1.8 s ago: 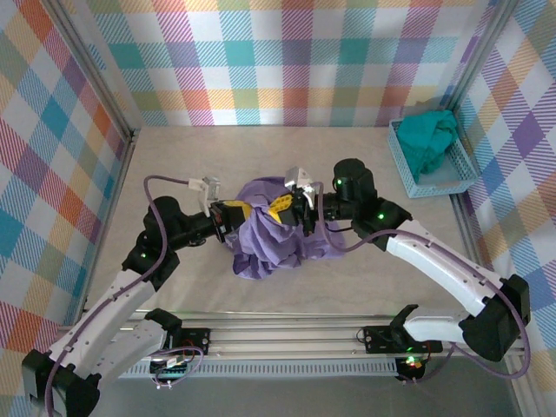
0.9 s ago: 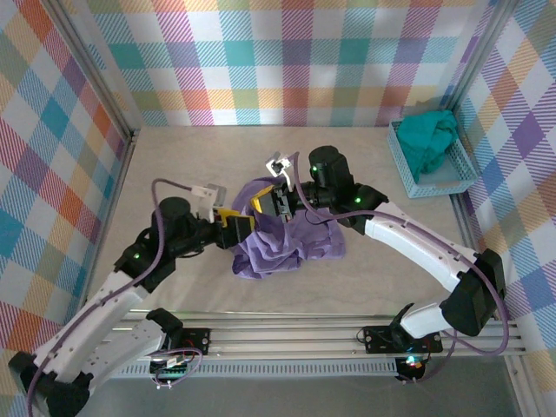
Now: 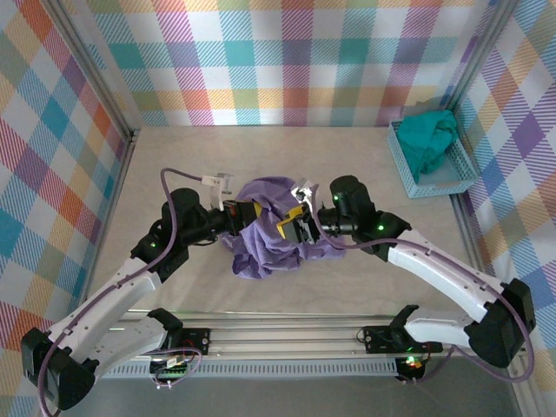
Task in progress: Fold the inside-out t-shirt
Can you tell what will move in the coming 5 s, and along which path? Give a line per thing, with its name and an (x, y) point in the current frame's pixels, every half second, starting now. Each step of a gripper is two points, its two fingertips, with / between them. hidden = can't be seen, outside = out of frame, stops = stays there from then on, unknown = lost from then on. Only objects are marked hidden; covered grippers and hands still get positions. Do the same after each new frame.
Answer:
robot's left gripper: (260, 205)/(260, 205) (255, 202)/(255, 202) (253, 201)/(254, 201) (245, 202)/(245, 202) (249, 209)/(249, 209) (237, 203)/(244, 204) (232, 208)/(245, 209) (253, 205)/(253, 205) (253, 206)/(253, 206) (257, 209)/(257, 209) (239, 197)/(239, 197)
robot's right gripper: (278, 227)/(284, 219) (273, 222)/(274, 221) (283, 245)/(284, 243) (287, 244)/(290, 233) (270, 230)/(276, 217) (272, 218)/(272, 218) (268, 224)/(268, 223) (276, 228)/(276, 227) (284, 216)/(288, 211) (281, 222)/(293, 205) (264, 222)/(264, 221)

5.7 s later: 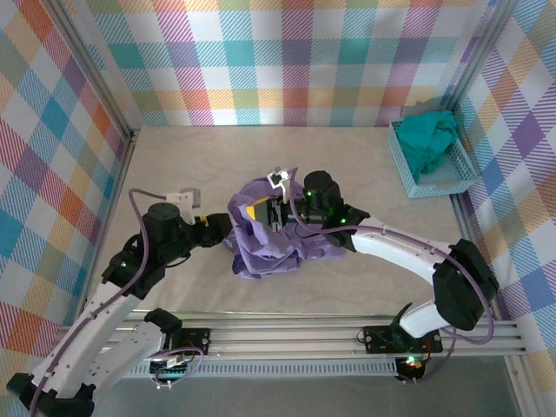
robot's left gripper: (213, 219)/(230, 217) (240, 220)/(242, 220) (238, 211)/(238, 211) (245, 216)/(245, 216) (246, 217)/(246, 217) (246, 217)/(246, 217) (239, 215)/(239, 215) (238, 215)/(238, 215) (238, 215)/(238, 215) (237, 215)/(237, 215) (233, 213)/(233, 213)
robot's right gripper: (248, 208)/(249, 208) (254, 208)/(255, 208) (287, 222)/(291, 219) (290, 228)/(299, 214) (279, 238)/(284, 219) (285, 229)/(285, 224) (295, 216)/(295, 215) (277, 223)/(283, 208) (278, 234)/(282, 216) (283, 225)/(283, 224) (295, 214)/(295, 213)

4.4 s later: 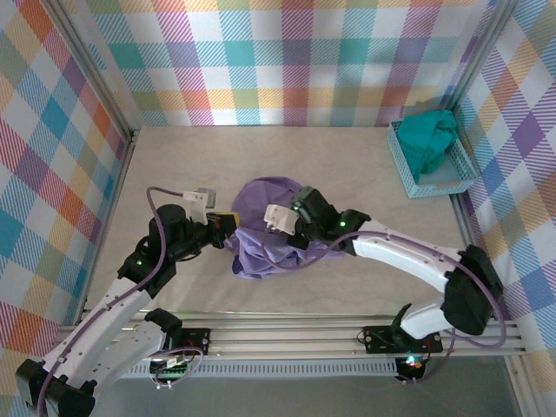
robot's left gripper: (237, 215)/(237, 215) (233, 213)/(233, 213) (239, 212)/(239, 212) (242, 220)/(242, 220) (240, 216)/(252, 221) (280, 225)/(283, 228) (273, 210)/(274, 210) (271, 208)/(272, 208) (264, 208)/(264, 208) (265, 212)/(266, 212) (251, 208)/(261, 210)
robot's right gripper: (282, 227)/(282, 226) (295, 213)/(295, 212) (287, 220)/(287, 219) (289, 214)/(289, 213) (285, 215)/(285, 214) (284, 218)/(284, 214) (295, 217)/(306, 211) (281, 223)/(287, 220) (283, 221)/(283, 221) stops

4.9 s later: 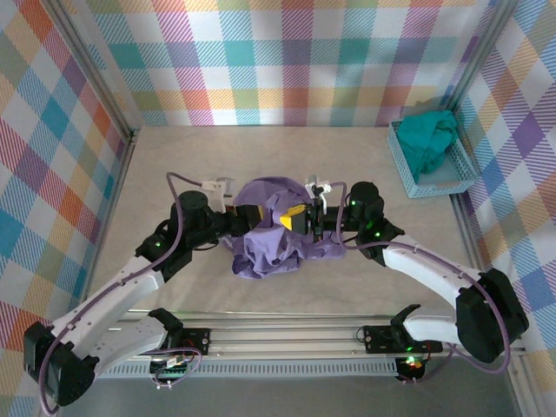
robot's left gripper: (251, 209)/(261, 209) (269, 216)/(277, 220) (278, 219)/(279, 220) (272, 213)/(272, 213) (274, 223)/(274, 223) (282, 241)/(290, 244) (231, 222)/(248, 225) (224, 227)/(241, 228) (231, 235)/(248, 235) (261, 252)/(276, 252) (271, 246)/(279, 247)
robot's right gripper: (281, 218)/(281, 218) (281, 220)/(281, 219) (282, 221)/(282, 221) (279, 239)/(283, 227) (290, 235)/(298, 223) (299, 217)/(312, 210) (269, 221)/(280, 211) (268, 233)/(271, 230) (285, 208)/(286, 208) stops

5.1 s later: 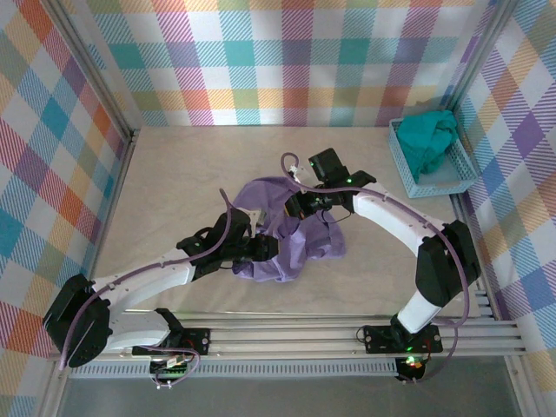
robot's left gripper: (272, 246)/(278, 246) (271, 244)/(271, 244) (249, 193)/(249, 193) (287, 210)/(287, 210) (277, 213)/(288, 223) (262, 198)/(276, 211) (279, 192)/(288, 204) (285, 200)/(285, 200) (282, 200)/(282, 200) stops
robot's right gripper: (287, 209)/(287, 209) (292, 205)/(293, 205) (296, 166)/(296, 166) (282, 137)/(283, 137) (280, 164)/(280, 164) (287, 180)/(287, 180) (290, 188)/(289, 187) (295, 190)/(299, 179) (290, 204)/(296, 194) (288, 204)/(293, 195) (288, 188)/(288, 187)

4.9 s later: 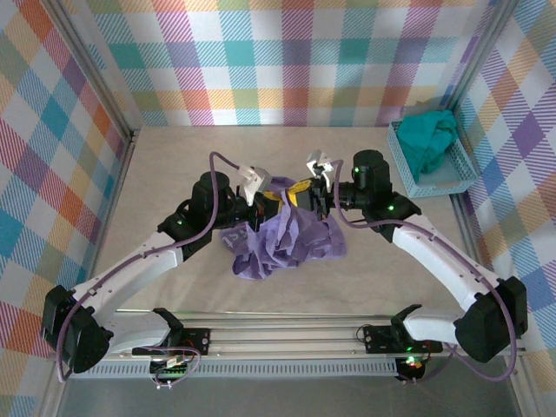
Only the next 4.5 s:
purple t-shirt: (281, 229) (282, 226) (283, 223) (283, 222) (279, 222) (268, 225) stops
robot's left gripper: (282, 200)/(282, 200) (252, 211)/(266, 219) (261, 219)/(277, 235) (273, 224)/(278, 229) (251, 210)/(251, 210) (211, 188)/(212, 188) (212, 189)/(212, 189) (209, 183)/(209, 183) (216, 179)/(217, 179) (217, 180)/(218, 180)
robot's right gripper: (288, 194)/(288, 193) (277, 169)/(277, 169) (272, 165)/(272, 165) (271, 160)/(271, 160) (273, 158)/(281, 155) (311, 185)/(326, 181) (307, 206)/(321, 203) (332, 190)/(333, 190) (311, 227)/(329, 223) (310, 247)/(324, 245)

